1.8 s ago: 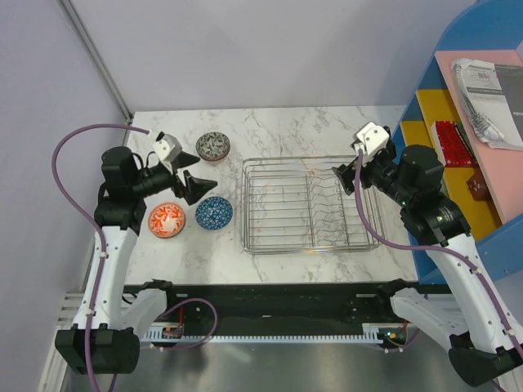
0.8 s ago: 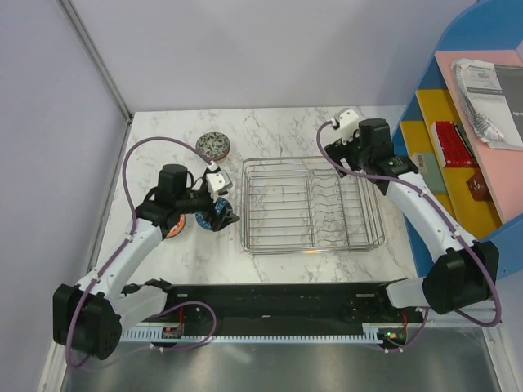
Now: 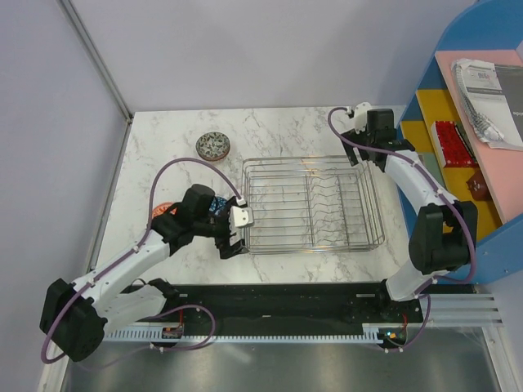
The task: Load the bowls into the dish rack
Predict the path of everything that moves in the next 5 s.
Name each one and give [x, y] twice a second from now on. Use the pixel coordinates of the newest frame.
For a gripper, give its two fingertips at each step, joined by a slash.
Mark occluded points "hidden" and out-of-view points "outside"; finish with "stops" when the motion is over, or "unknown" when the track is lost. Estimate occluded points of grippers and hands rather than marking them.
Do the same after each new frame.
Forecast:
wire dish rack: [311, 204] [311, 204] [310, 199] [310, 197] [310, 195] [310, 192] [308, 188] [306, 183] [315, 178] [322, 174] [321, 175]
robot's left gripper: [245, 222]/[248, 250] [247, 223]/[251, 251] [244, 211]/[252, 239] [244, 207]/[252, 234] [243, 206]/[251, 234] [239, 194]/[249, 220] [229, 181]/[241, 205] [234, 165]/[245, 188] [243, 150]/[251, 174] [250, 139]/[255, 164] [250, 139]/[255, 163]
robot's right gripper: [354, 155]/[380, 143] [361, 157]/[387, 146] [361, 171]/[385, 158] [354, 172]/[375, 157] [345, 173]/[362, 156] [358, 188]/[373, 169] [354, 199]/[367, 180] [355, 201]/[370, 182] [358, 205]/[373, 186] stops

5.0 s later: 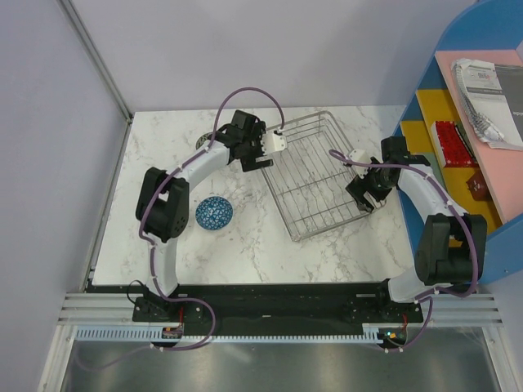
wire dish rack: [321, 175] [316, 176] [311, 177] [302, 181] [301, 181] [305, 179] [301, 179] stops
robot's left gripper: [250, 139]/[256, 163] [227, 138]/[242, 159] [231, 137]/[249, 157] [227, 140]/[246, 159] [227, 146]/[245, 164] [236, 139]/[254, 157] [208, 129]/[230, 145] [187, 143]/[210, 155] [189, 141]/[210, 153] [191, 138]/[211, 148] [194, 138]/[210, 146]
robot's right gripper: [358, 209]/[373, 190] [349, 213]/[365, 197] [345, 199]/[367, 187] [335, 206]/[355, 197] [338, 192]/[361, 181] [335, 180]/[358, 172] [323, 177]/[346, 168] [324, 169]/[348, 158] [321, 156]/[345, 140] [320, 163]/[342, 146] [319, 164]/[341, 147]

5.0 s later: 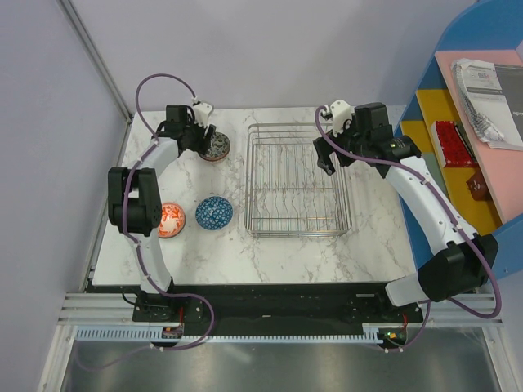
robot's left gripper: [194, 138]/[210, 146] [195, 138]/[209, 145] [199, 142]/[205, 145] [201, 141]/[202, 142] [203, 139]/[204, 139] [205, 139]/[205, 139] [202, 138]/[206, 140] [196, 136]/[210, 142] [197, 146]/[211, 153] stops

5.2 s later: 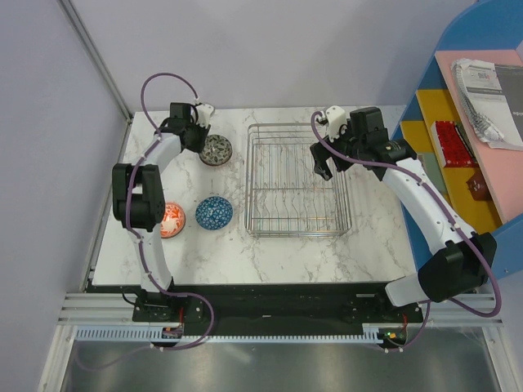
black floral bowl with pink outside: [216, 150] [219, 150] [215, 150] [216, 147] [226, 135] [247, 149] [262, 164] [267, 169] [269, 171] stops
robot's left gripper: [199, 144]/[204, 147] [207, 141]/[207, 141] [205, 140]/[205, 140] [206, 135]/[206, 135] [217, 121]/[217, 121] [242, 137]/[242, 137] [260, 152]/[260, 152] [264, 155]/[264, 155] stops
robot's right gripper: [315, 170]/[337, 153] [315, 170]/[336, 153] [315, 170]/[336, 153] [313, 171]/[334, 154] [291, 165]/[306, 150] [279, 171]/[282, 165] [279, 170]/[281, 165] [278, 168]/[282, 163] [279, 169]/[279, 168] [280, 173]/[278, 173] [280, 174]/[279, 174]

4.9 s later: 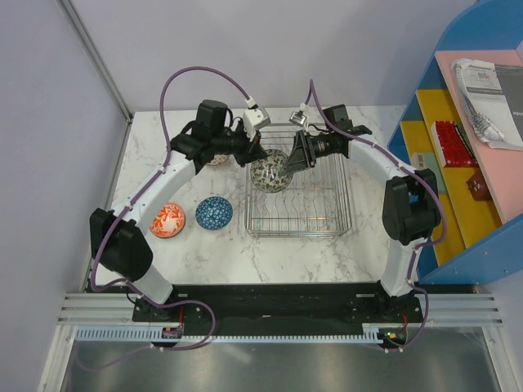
black floral bowl with pink outside: [271, 171] [271, 173] [273, 174] [280, 166] [295, 152] [311, 149] hidden [319, 151] [320, 152] [318, 152] hidden
robot's left gripper: [268, 155]/[268, 155] [268, 156]/[268, 156] [265, 153]/[271, 164] [243, 139]/[257, 157] [200, 161]/[218, 172] [178, 176]/[198, 184] [175, 180]/[196, 189] stops
robot's right gripper: [280, 173]/[279, 174] [280, 174]/[278, 175] [278, 175]/[279, 175] [276, 174]/[282, 174] [294, 154]/[307, 151] [304, 152]/[322, 141] [312, 156]/[325, 142] [314, 159]/[323, 144] [316, 159]/[323, 143] [314, 164]/[324, 143] [306, 169]/[317, 147]

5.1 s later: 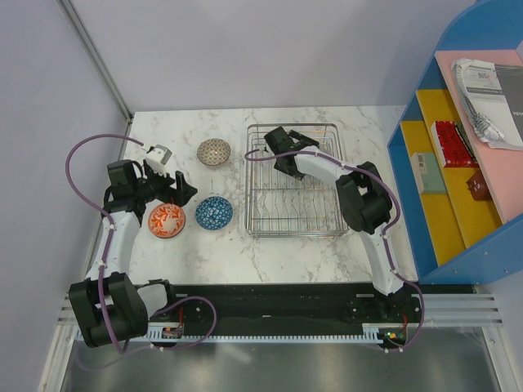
brown lattice-patterned bowl: [214, 152] [214, 152] [214, 152] [214, 152] [214, 152] [215, 152] [217, 154] [215, 162] [230, 187] [238, 189] [247, 183]
robot's left gripper: [175, 180]/[196, 189] [175, 180]/[196, 189] [174, 180]/[195, 189] [176, 176]/[195, 184] [181, 136]/[201, 141] [193, 152]/[209, 155] [210, 152]/[210, 152] [205, 147]/[205, 147] [228, 178]/[228, 178] [240, 177]/[240, 177] [248, 169]/[248, 169]
robot's right gripper: [307, 169]/[317, 146] [298, 173]/[308, 150] [304, 162]/[315, 140] [308, 162]/[321, 140] [288, 145]/[308, 124] [282, 152]/[302, 131] [280, 155]/[300, 135] [265, 161]/[283, 145] [265, 166]/[273, 163] [260, 171]/[262, 170] [254, 185]/[257, 184]

